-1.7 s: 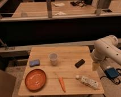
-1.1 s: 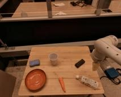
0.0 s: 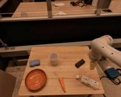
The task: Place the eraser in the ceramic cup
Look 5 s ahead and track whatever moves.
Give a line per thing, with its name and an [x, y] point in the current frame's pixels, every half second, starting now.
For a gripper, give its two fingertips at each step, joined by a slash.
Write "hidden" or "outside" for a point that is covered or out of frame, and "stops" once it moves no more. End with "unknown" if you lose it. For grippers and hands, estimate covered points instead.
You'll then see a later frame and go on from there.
robot's right gripper: [91, 69]/[87, 56] [89, 68]/[85, 55] [85, 67]/[81, 55] [83, 66]/[79, 55] [83, 67]/[78, 56] [83, 67]/[78, 57] [83, 68]/[78, 58] [83, 68]/[78, 59] [82, 67]/[78, 60] [83, 64]/[81, 60] [84, 62]/[81, 58]

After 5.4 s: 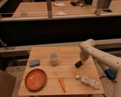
robot's right gripper: [84, 66]/[79, 58] [84, 65]/[79, 58] [84, 66]/[78, 59] [83, 64]/[81, 60] [84, 63]/[80, 59] [84, 64]/[79, 58] [83, 64]/[80, 59] [83, 62]/[80, 58] [84, 64]/[78, 57] [84, 62]/[79, 57] [85, 64]/[78, 57]

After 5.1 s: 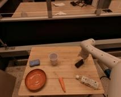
robot's right gripper: [84, 64]/[78, 57] [84, 64]/[79, 59] [83, 61]/[81, 59] [85, 59]/[80, 55] [86, 63]/[78, 55] [85, 64]/[77, 57] [84, 65]/[78, 59] [83, 62]/[80, 60] [84, 60]/[80, 57] [85, 63]/[78, 57] [85, 63]/[78, 57]

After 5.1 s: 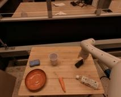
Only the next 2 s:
robot's right gripper: [84, 63]/[78, 58] [84, 64]/[78, 59] [83, 61]/[80, 59] [85, 63]/[78, 58] [84, 63]/[78, 58]

